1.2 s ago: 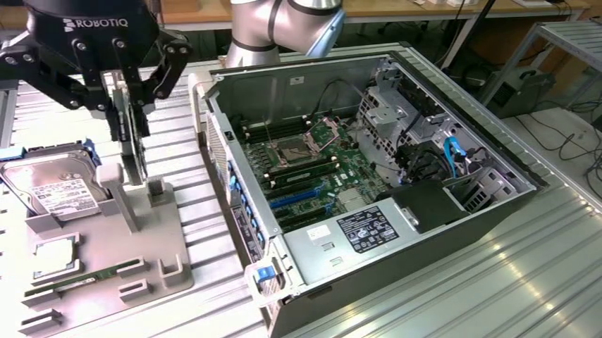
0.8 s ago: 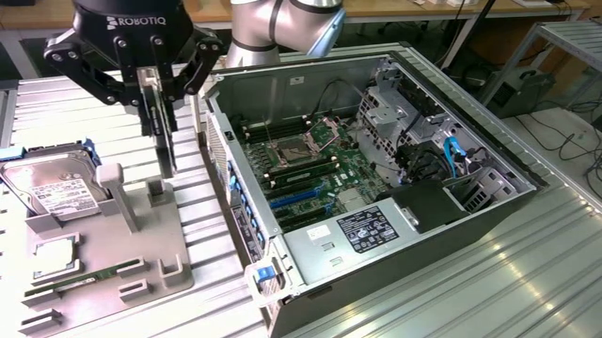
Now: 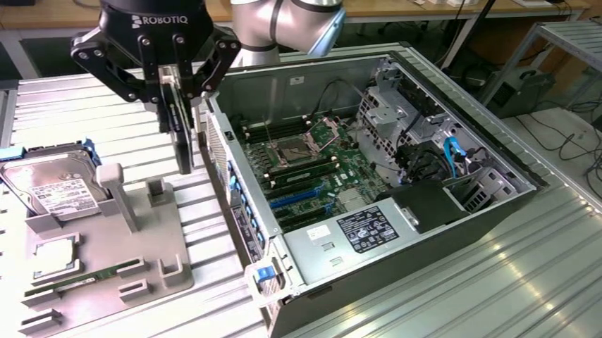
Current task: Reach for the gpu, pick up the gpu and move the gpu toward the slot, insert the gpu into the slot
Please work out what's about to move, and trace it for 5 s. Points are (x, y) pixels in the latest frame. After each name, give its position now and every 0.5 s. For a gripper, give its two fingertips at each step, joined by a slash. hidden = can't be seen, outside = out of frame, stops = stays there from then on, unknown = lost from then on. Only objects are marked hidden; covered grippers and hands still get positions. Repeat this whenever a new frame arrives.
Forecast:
graphics card: (177, 122) (188, 120) (198, 119) (209, 117) (220, 116) (227, 114) (234, 113) (241, 112) (251, 110) (258, 108) (267, 107)
gripper: (188, 125)/(171, 128) (202, 123)/(185, 125) (211, 121)/(194, 124) (219, 120)/(203, 122) (226, 118)/(210, 121) (231, 117)/(216, 120) (238, 116)/(222, 119) (245, 115)/(230, 118) (252, 114)/(237, 116) (260, 113)/(246, 115) (269, 111)/(254, 113)

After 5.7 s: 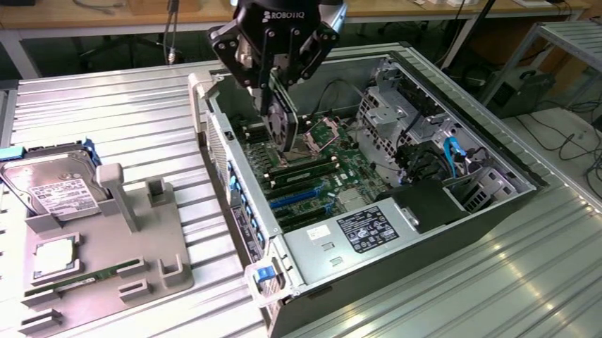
graphics card: (278, 104) (287, 103) (299, 100) (311, 98) (318, 97) (329, 95) (341, 93) (351, 91) (358, 90) stops
gripper: (278, 110)/(264, 112) (286, 109)/(272, 112) (302, 107)/(289, 109) (314, 106)/(301, 108) (320, 106)/(308, 108) (332, 103)/(320, 105) (345, 101)/(334, 103) (357, 99)/(346, 100) (363, 98)/(352, 99) stops

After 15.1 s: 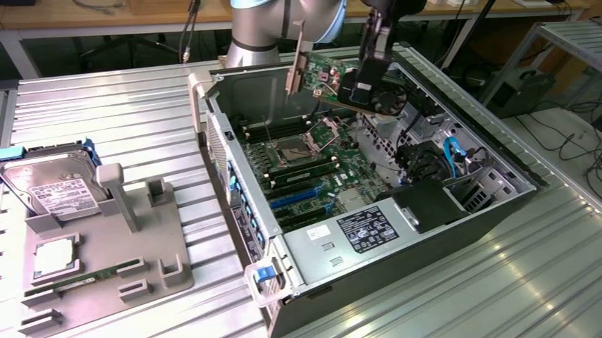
graphics card: (350, 84) (349, 84) (348, 84) (347, 84) (347, 84) (346, 85) (345, 86) (345, 88) (345, 90) (345, 93) (344, 97)

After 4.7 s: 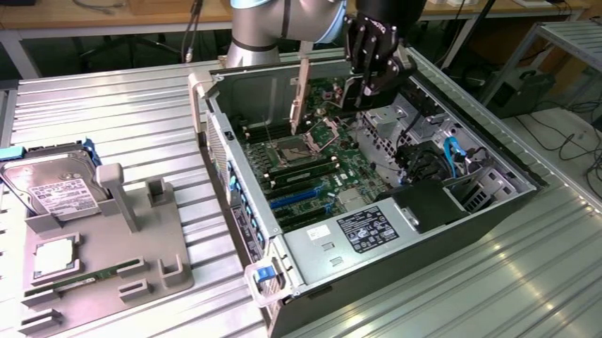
graphics card: (345, 94) (343, 99) (341, 104) (339, 110) (334, 116) (325, 124) (324, 131) (319, 137) (316, 142) (312, 147) (310, 152)
gripper: (355, 97)/(361, 105) (353, 103)/(359, 110) (351, 109)/(357, 116) (349, 114)/(355, 122) (342, 120)/(348, 128) (336, 126)/(341, 134) (334, 131)/(340, 139) (330, 137)/(335, 145) (329, 141)/(334, 149) (323, 147)/(327, 155) (321, 152)/(326, 160)

